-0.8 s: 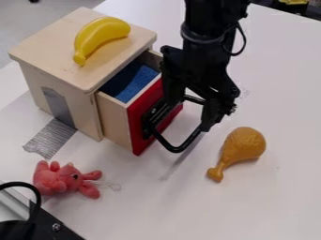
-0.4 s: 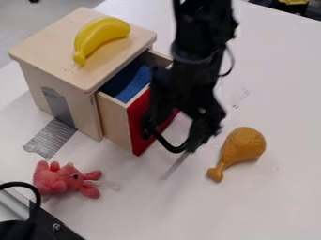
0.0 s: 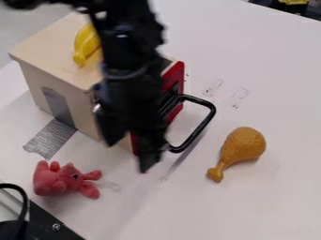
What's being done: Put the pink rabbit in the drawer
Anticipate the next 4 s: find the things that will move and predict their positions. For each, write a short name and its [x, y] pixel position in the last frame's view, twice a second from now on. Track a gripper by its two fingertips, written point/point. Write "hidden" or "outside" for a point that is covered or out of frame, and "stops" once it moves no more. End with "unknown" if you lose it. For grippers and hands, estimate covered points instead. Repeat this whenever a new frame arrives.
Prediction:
pink plush rabbit: [65, 180] [65, 180] [65, 179] [65, 175] [64, 171] [62, 154] [58, 128] [111, 81] [140, 62]
black robot gripper: [111, 145]/[143, 172] [59, 155]/[88, 183] [32, 161]/[57, 190] [41, 163]/[63, 188] [51, 164]/[68, 187] [55, 151]/[69, 171] [54, 128]/[67, 145] [108, 84]/[119, 98] [138, 66]/[149, 78]

